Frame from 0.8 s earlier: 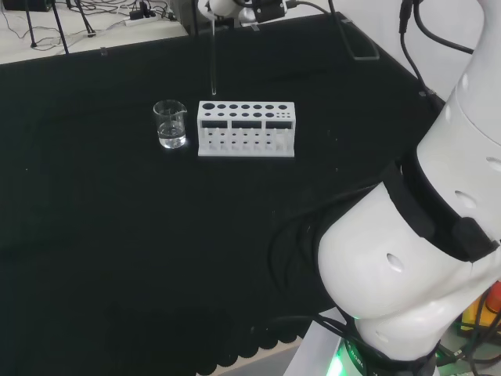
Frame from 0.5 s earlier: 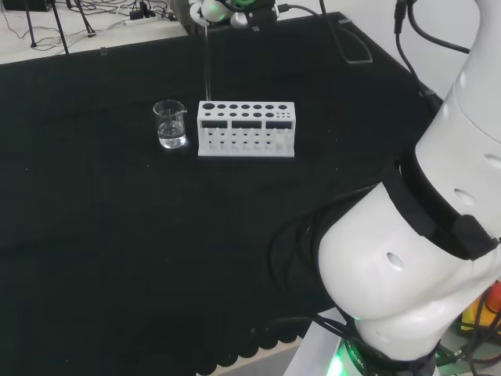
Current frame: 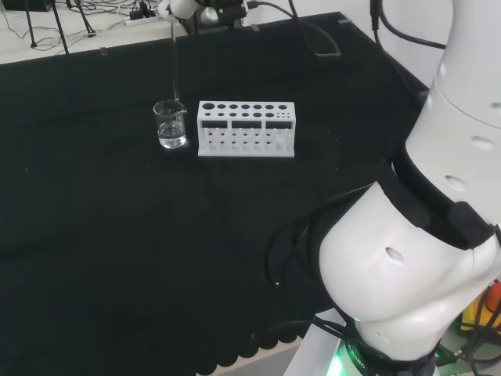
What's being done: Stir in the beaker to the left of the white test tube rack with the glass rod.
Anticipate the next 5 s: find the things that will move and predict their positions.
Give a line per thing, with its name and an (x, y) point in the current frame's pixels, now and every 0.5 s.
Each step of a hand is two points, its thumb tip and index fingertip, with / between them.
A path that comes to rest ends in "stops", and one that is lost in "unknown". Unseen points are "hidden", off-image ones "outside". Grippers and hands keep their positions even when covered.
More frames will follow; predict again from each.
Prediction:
glass rod: (175, 58) (152, 64) (157, 65) (164, 67) (167, 86) (162, 92) (167, 91) (172, 94) (171, 97) (162, 96) (165, 90)
five-fingered robot hand: (175, 18)/(169, 20) (152, 27)/(146, 27) (156, 27)/(151, 28) (164, 28)/(158, 29) (168, 50)/(162, 53) (161, 57)/(157, 60) (167, 56)/(162, 59) (173, 59)/(168, 62) (172, 63)/(167, 66) (161, 61)/(157, 65) (164, 54)/(159, 57)

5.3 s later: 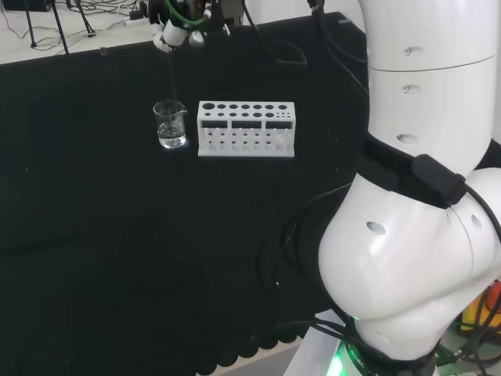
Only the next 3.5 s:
glass rod: (172, 83) (177, 92) (157, 92) (164, 90) (174, 92) (159, 93) (168, 88) (178, 88)
five-fingered robot hand: (172, 46)/(168, 49) (179, 56)/(173, 60) (157, 56)/(152, 60) (163, 55)/(158, 58) (175, 56)/(169, 60) (159, 58)/(153, 61) (169, 52)/(163, 56) (180, 52)/(175, 56)

